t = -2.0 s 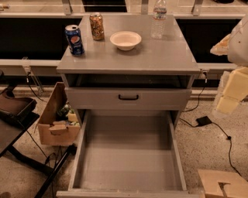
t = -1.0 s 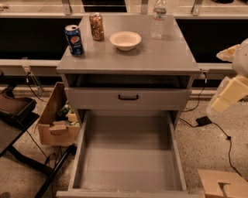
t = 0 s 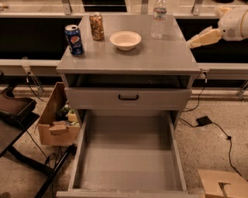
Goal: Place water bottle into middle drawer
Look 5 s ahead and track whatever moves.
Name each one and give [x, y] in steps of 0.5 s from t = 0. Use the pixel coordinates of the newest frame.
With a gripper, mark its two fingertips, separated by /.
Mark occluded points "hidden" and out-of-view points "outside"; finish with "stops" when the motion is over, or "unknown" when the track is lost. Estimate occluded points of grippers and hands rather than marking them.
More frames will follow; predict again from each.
robot gripper with yellow fingers: [188, 45]/[215, 10] [188, 44]/[216, 6] [183, 38]/[216, 6] [174, 30]/[209, 7] [166, 25]/[201, 8] [158, 22]/[192, 7] [151, 21]/[184, 9] [147, 22]/[179, 10] [146, 24]/[177, 12] [145, 25]/[175, 14] [143, 25]/[173, 15]

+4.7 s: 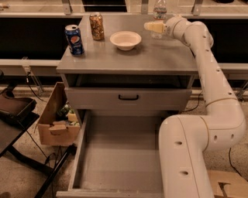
clear plastic water bottle: [159, 18] [159, 18] [159, 18] [159, 18] [157, 18] [158, 18] [159, 18] [159, 18] [162, 18] [166, 20] [169, 24]
robot gripper with yellow fingers: [145, 26]/[174, 15] [143, 25]/[173, 14] [141, 24]/[172, 14] [140, 24]/[169, 14] [147, 24]/[159, 17] [151, 24]/[158, 20] [152, 25]/[158, 21] [152, 24]/[158, 20] [155, 25]/[161, 20] [159, 28]/[165, 23] [161, 32]/[166, 28]

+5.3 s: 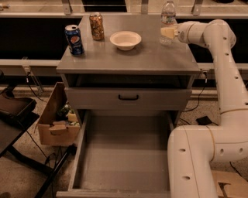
clear plastic water bottle: [168, 24] [173, 20] [179, 16] [185, 21] [191, 26] [194, 31] [192, 36] [207, 45] [227, 57] [241, 66] [242, 66]
robot gripper with yellow fingers: [161, 31]/[165, 27] [167, 28]/[172, 24] [173, 24]/[179, 21] [179, 30]/[186, 27] [185, 35]/[194, 32] [187, 39]/[197, 36] [186, 43]/[196, 39] [201, 53]/[211, 47] [221, 65]/[231, 59] [235, 73]/[245, 67] [236, 73]/[246, 67]

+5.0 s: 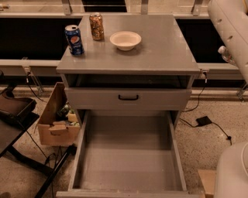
clear plastic water bottle: [242, 66] [246, 71] [245, 74] [241, 74] [238, 78] [239, 96] [237, 95] [226, 117] [203, 139] [170, 147] [145, 150]
robot gripper with yellow fingers: [236, 73]/[246, 67] outside [243, 84]/[246, 75] [237, 83]/[246, 75] [233, 88]/[246, 80] [237, 105]/[246, 96] [232, 104]/[244, 97] [220, 126]/[230, 118] [196, 149]/[203, 142] [163, 159]/[169, 149] [139, 162]/[144, 151]

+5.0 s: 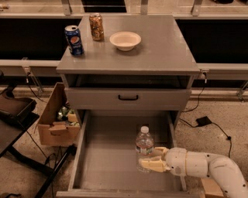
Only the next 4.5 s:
clear plastic water bottle: [145, 150] [140, 148] [132, 146] [126, 145] [120, 145] [120, 145] [120, 145] [99, 158] [100, 157] [99, 159]
robot gripper with yellow fingers: [139, 162]/[144, 151] [135, 160]/[141, 149] [128, 156]/[133, 145] [122, 155]/[127, 144] [117, 154]/[122, 143] [117, 154]/[122, 143] [117, 153]/[123, 141] [116, 165]/[130, 132] [115, 162]/[129, 130] [118, 143]/[136, 112]

